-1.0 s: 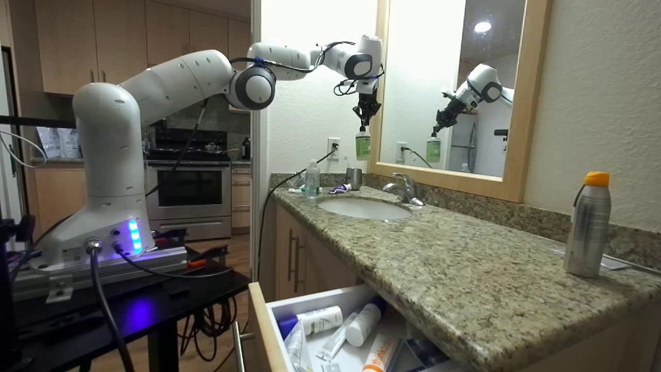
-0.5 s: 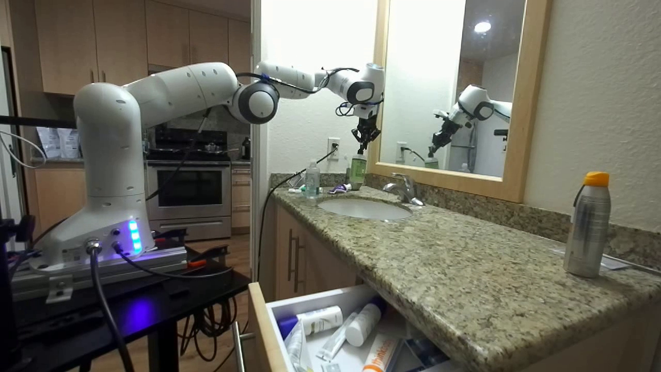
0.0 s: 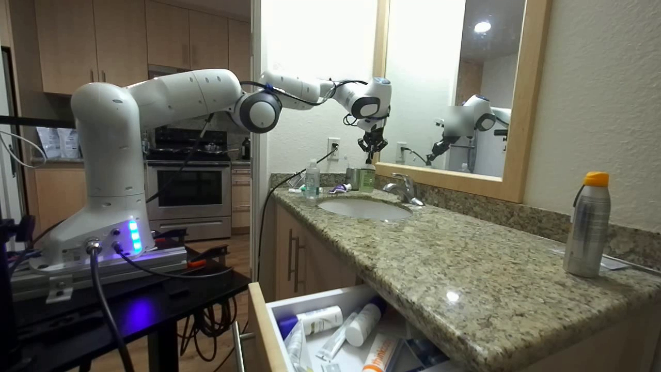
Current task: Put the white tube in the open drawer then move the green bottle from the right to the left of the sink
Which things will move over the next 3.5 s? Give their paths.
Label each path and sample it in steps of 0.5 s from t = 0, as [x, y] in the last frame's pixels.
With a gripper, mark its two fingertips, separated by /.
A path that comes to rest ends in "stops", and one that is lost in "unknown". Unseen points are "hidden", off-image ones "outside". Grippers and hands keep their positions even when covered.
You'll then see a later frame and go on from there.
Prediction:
gripper: [369, 159]/[371, 159] [371, 153]/[372, 153] [370, 150]/[371, 150] [368, 160]/[370, 160] [368, 160]/[370, 160] [369, 157]/[377, 157] [363, 146]/[380, 143] [364, 115]/[381, 110]

